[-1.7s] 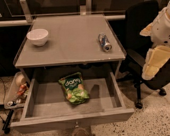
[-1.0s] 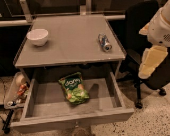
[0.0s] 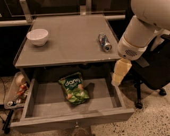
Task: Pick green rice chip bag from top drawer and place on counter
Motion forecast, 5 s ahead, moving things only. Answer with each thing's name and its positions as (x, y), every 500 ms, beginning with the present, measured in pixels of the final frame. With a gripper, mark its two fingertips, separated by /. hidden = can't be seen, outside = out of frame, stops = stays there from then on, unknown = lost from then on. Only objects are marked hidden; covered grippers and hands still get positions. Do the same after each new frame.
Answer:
robot gripper with yellow fingers: (115, 84)/(119, 50) (105, 87)/(111, 56) (94, 90)/(102, 62) (85, 93)/(94, 68) (76, 95)/(86, 71) (70, 97)/(80, 73) (68, 98)/(79, 76) (65, 99)/(77, 78) (63, 99)/(74, 79) (61, 99)/(72, 81) (63, 99)/(72, 84)

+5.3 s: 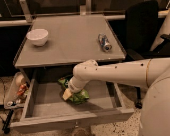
green rice chip bag: (74, 88) (74, 88) (73, 87) (75, 85) (80, 85) (83, 84) (83, 78) (76, 66) (71, 57) (67, 49) (67, 43)
robot gripper with yellow fingers: (65, 99)/(72, 86) (67, 97)/(72, 89) (71, 93)/(73, 91) (74, 90)/(76, 88) (80, 90)/(81, 88) (83, 90)/(84, 87) (83, 84)/(84, 82) (76, 73)/(78, 71) (71, 63)/(72, 61) (67, 55)/(69, 52) (66, 48)/(68, 45)

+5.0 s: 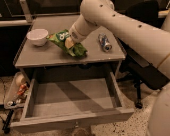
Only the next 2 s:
robot gripper with yellow fingers: (66, 48)/(68, 45) (66, 46)/(67, 43) (63, 46)/(68, 40) (60, 49)/(68, 36) (57, 51)/(69, 31)

